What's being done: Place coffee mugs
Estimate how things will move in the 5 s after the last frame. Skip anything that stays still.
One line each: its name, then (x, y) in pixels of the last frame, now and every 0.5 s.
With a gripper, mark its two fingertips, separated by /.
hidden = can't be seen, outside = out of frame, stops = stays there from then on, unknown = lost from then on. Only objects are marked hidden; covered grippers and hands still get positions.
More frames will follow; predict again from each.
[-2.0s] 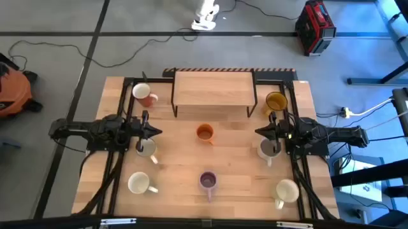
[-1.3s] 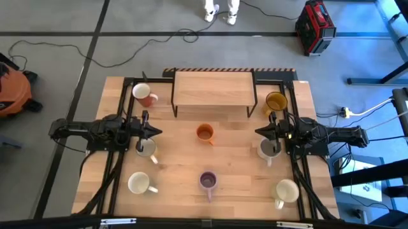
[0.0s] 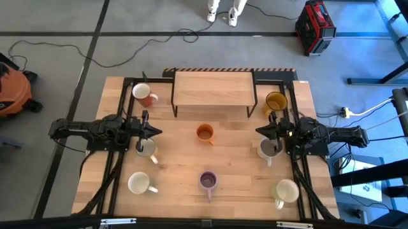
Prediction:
robot's left gripper: (162, 133)/(162, 133) (162, 133)/(162, 133) (155, 119)/(155, 119) (149, 107)/(149, 107) stops
robot's right gripper: (256, 131)/(256, 131) (261, 117)/(261, 117) (262, 112)/(262, 112) (259, 110)/(259, 110) (232, 122)/(232, 122) (217, 133)/(218, 131) (216, 148)/(217, 140) (210, 150)/(211, 142) (207, 153)/(207, 146) (203, 151)/(203, 148) (203, 148)/(202, 147)

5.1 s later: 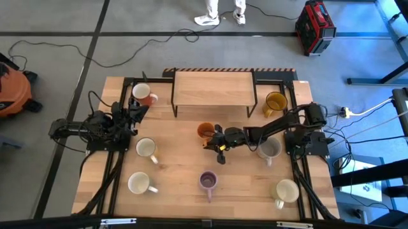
orange mug: (206, 133) (214, 124) (224, 106) (235, 85) (241, 74) (244, 72) stops
robot's right gripper: (203, 147)/(203, 147) (209, 142)/(209, 142) (222, 118)/(222, 118) (229, 99)/(229, 99) (237, 86)/(237, 85) (239, 83)/(239, 83) (240, 82)/(240, 81) (240, 82)/(240, 81) (240, 85)/(241, 81) (245, 85)/(246, 81) (253, 85)/(255, 81)

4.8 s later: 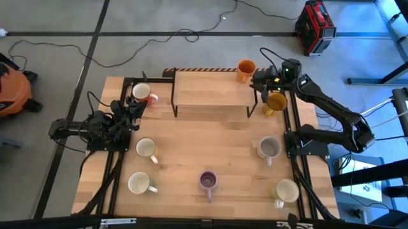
robot's left gripper: (148, 101)/(148, 101) (144, 98)/(144, 98) (145, 101)/(145, 102) (154, 105)/(153, 109) (161, 111)/(161, 115) (166, 115)/(166, 119) (171, 120)/(171, 124) (177, 130)/(176, 135) (178, 151)/(176, 155) (172, 167)/(170, 172) (171, 166)/(170, 171)
robot's right gripper: (250, 85)/(251, 81) (253, 89)/(254, 85) (243, 107)/(243, 102) (240, 112)/(239, 108) (240, 119)/(240, 116) (250, 134)/(252, 131) (232, 145)/(233, 141) (233, 167)/(233, 162) (237, 193)/(236, 187) (233, 202)/(232, 195) (230, 210)/(230, 199)

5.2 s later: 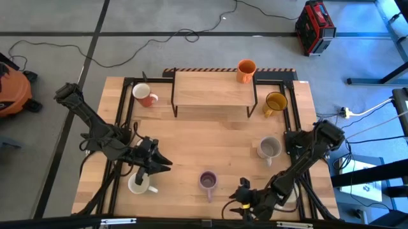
purple mug: (208, 182) (208, 182) (208, 183) (206, 183) (204, 183) (202, 183) (202, 175) (203, 139) (209, 101) (218, 77) (222, 77)
robot's left gripper: (172, 165)/(170, 169) (172, 163)/(171, 167) (173, 162)/(171, 166) (173, 162)/(171, 167) (172, 163)/(171, 167) (172, 163)/(171, 167) (172, 160)/(171, 164) (164, 138)/(163, 142) (152, 116)/(151, 120) (151, 114)/(151, 119) (151, 109)/(152, 113)
robot's right gripper: (229, 210)/(229, 199) (212, 207)/(212, 196) (205, 212)/(205, 200) (204, 205)/(204, 203) (205, 208)/(205, 206) (205, 205)/(205, 203) (205, 195)/(205, 193) (202, 163)/(202, 162) (206, 118)/(207, 116) (215, 92)/(215, 91) (219, 93)/(219, 92)

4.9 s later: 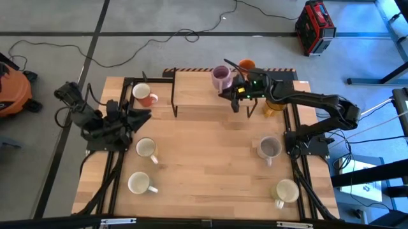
purple mug: (221, 78) (226, 76) (226, 73) stops
robot's right gripper: (219, 94)/(219, 93) (223, 90)/(223, 89) (221, 86)/(222, 86) (220, 84)/(220, 83) (220, 84)/(221, 82) (220, 86)/(222, 84) (224, 86)/(227, 83) (234, 74)/(237, 71) (236, 76)/(239, 73) (232, 77)/(235, 74) (232, 72)/(236, 69)

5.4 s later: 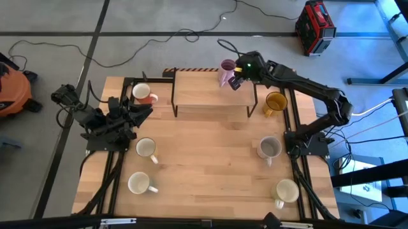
robot's right gripper: (233, 71)/(237, 68) (214, 89)/(217, 84) (216, 83)/(219, 79) (220, 80)/(223, 76) (219, 82)/(222, 77) (216, 73)/(219, 68) (220, 68)/(226, 63) (221, 67)/(228, 61) (221, 70)/(226, 65) (223, 72)/(227, 69) (225, 71)/(225, 70)

